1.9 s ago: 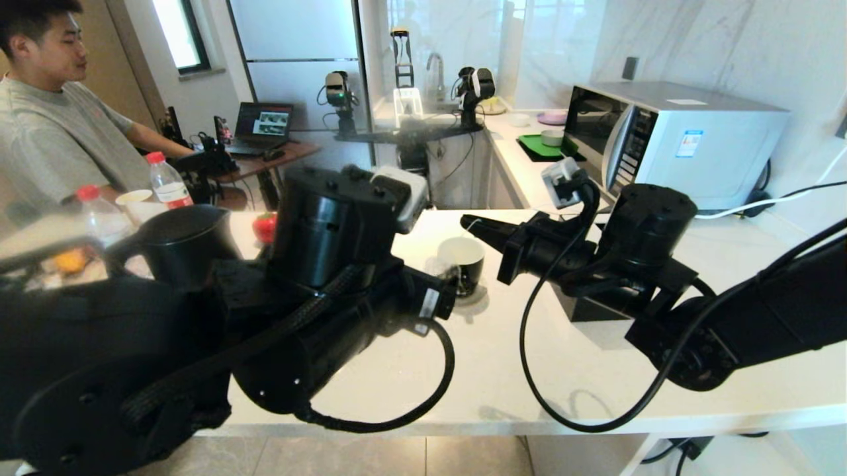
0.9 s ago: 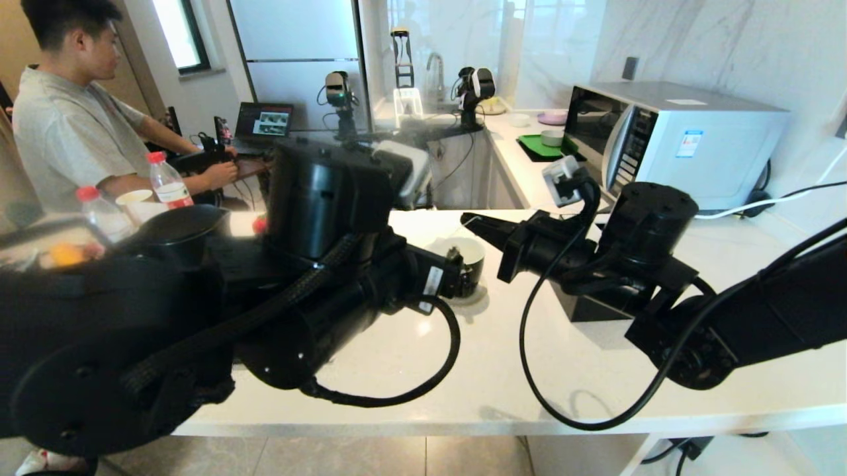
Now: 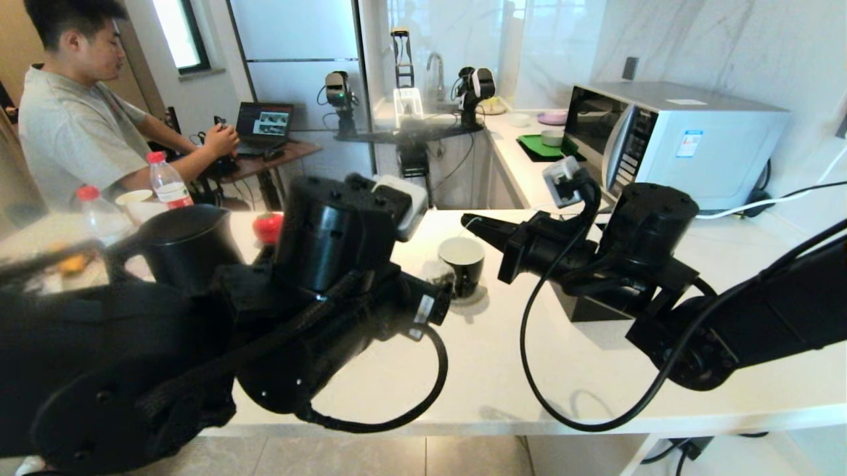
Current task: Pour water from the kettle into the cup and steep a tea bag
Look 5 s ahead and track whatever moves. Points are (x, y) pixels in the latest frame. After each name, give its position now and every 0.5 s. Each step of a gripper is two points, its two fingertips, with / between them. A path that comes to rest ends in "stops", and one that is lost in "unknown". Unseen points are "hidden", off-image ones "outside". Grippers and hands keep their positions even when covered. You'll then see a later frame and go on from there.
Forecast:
tea bag: (442, 278) (433, 317) (454, 305) (440, 313) (434, 315) (482, 289) (503, 268) (488, 281) (472, 294) (471, 291) (445, 280)
robot's left gripper: (371, 249)/(449, 280) (357, 272)/(430, 314) (358, 284)/(422, 321) (357, 308)/(360, 310) (262, 322)/(264, 322) (182, 341)/(184, 340) (44, 429)/(47, 428) outside outside outside outside
robot's right gripper: (457, 213)/(458, 213) (458, 213)/(459, 213) (458, 213)/(459, 212) (461, 212)/(462, 212) (465, 212)/(466, 212) (467, 212)/(468, 211) (468, 210)/(469, 209) (472, 206)/(473, 206) (474, 205)/(475, 205) (473, 205)/(474, 204) (474, 180)/(475, 180)

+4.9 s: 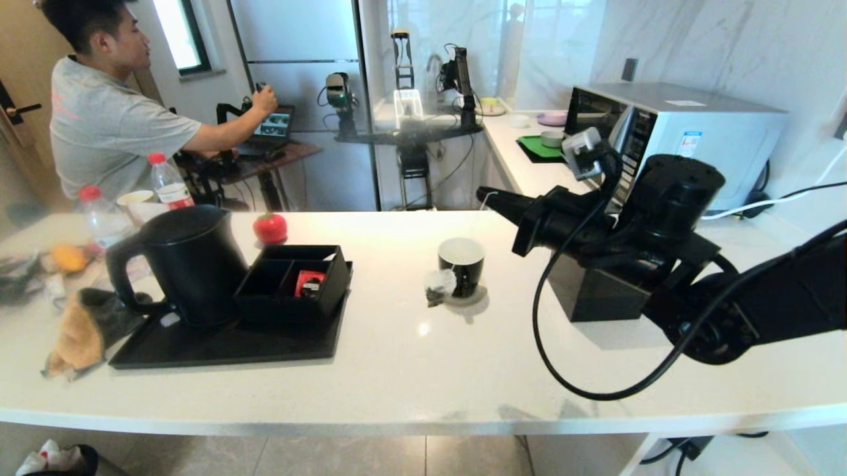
tea bag: (439, 287) (484, 236) (478, 221) (443, 254) (455, 268) (460, 248) (470, 243) (474, 254) hidden hidden (467, 240)
robot's right gripper: (473, 186)/(474, 185) (468, 147)/(469, 147) (462, 144)/(463, 144) (455, 173)/(456, 173) (453, 184)/(454, 184) (460, 160)/(461, 160) (462, 169)/(463, 169) (460, 188)/(461, 188) (462, 223)/(463, 223) (463, 211)/(464, 211) (461, 169)/(462, 168)

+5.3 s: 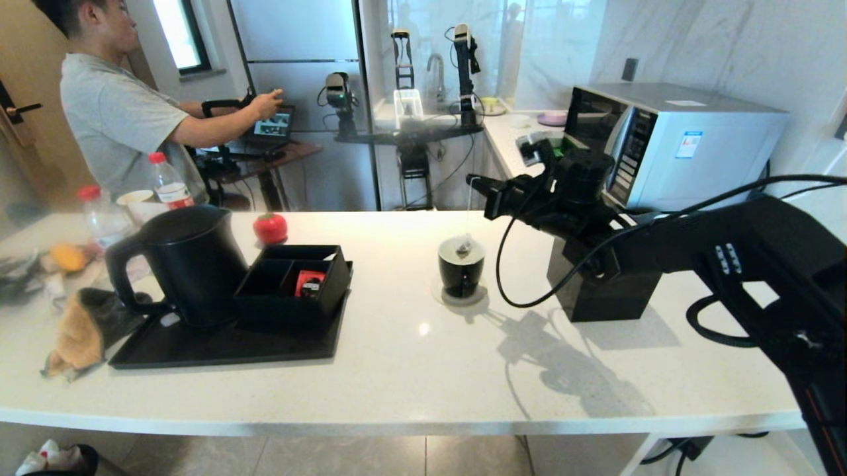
robot's right gripper: (461, 171)/(462, 171) (462, 211)/(463, 211) (463, 217)/(463, 217) (462, 188)/(463, 187) (461, 155)/(462, 155) (461, 155)/(462, 154) (460, 197)/(461, 197) (461, 228)/(461, 228) (461, 213)/(462, 213) (463, 173)/(464, 173) (470, 165)/(471, 164)

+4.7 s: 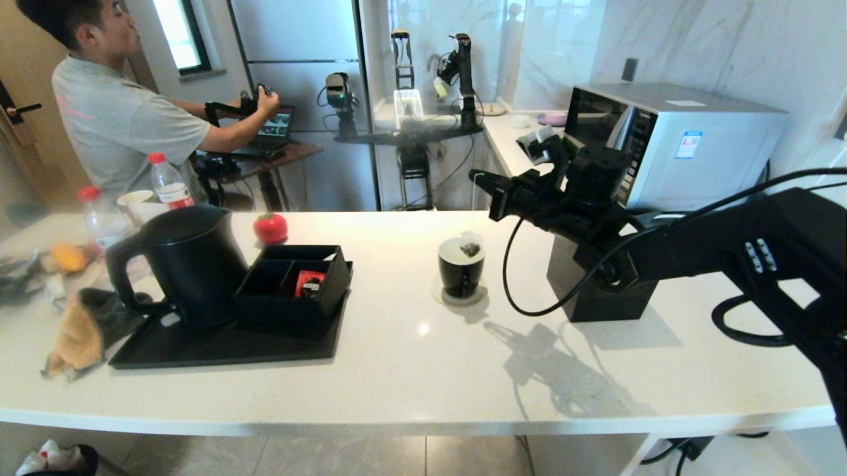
tea bag: (471, 245) (474, 245) (477, 245) (480, 244) (481, 243) (487, 241) (504, 222) (540, 191) (586, 177) (611, 183) (610, 205)
robot's right gripper: (464, 167)/(465, 166) (477, 173)/(478, 172) (484, 182)/(485, 181) (487, 174)/(488, 174) (490, 169)/(491, 169) (492, 166)/(493, 166) (507, 146)/(508, 146) (547, 97)/(548, 97) (599, 87)/(600, 87) (619, 98)/(620, 98) (626, 121)/(627, 121)

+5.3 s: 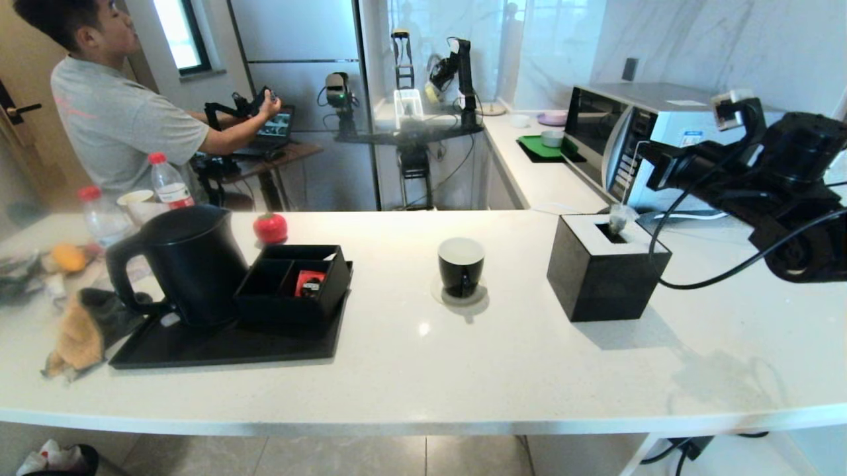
tea bag: (619, 218) (616, 233) stops
robot's right gripper: (629, 135)/(630, 135) (633, 160)/(634, 160) (622, 181)/(623, 181) (618, 196)/(619, 196) (618, 179)/(619, 179) (618, 150)/(619, 150) (613, 189)/(614, 188) (611, 212)/(612, 212) (620, 205)/(628, 203) (640, 197)/(672, 187) (648, 212)/(692, 195)

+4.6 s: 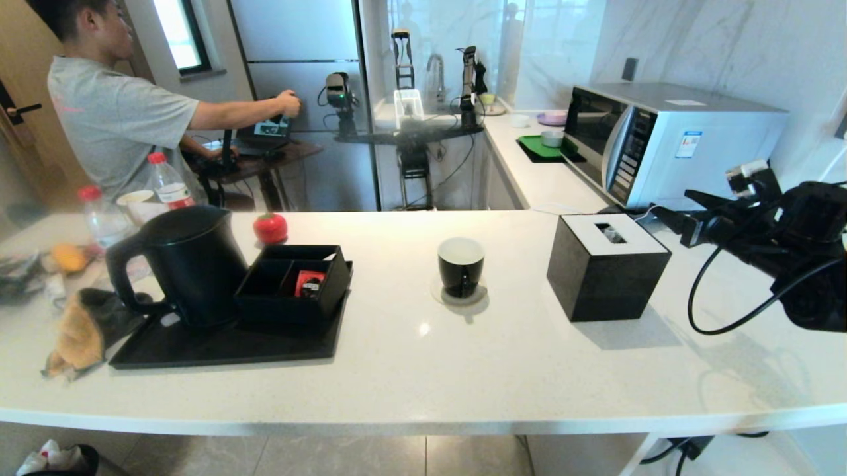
robot's right gripper: (643, 200)/(679, 189) (647, 216)/(691, 197) (639, 242)/(684, 222) (636, 260)/(680, 239) (660, 262)/(708, 244) (683, 267)/(733, 251) (710, 202)/(723, 198) (683, 144)/(684, 144) (653, 151)/(654, 151) (622, 186)/(623, 186) (606, 198)/(607, 198)

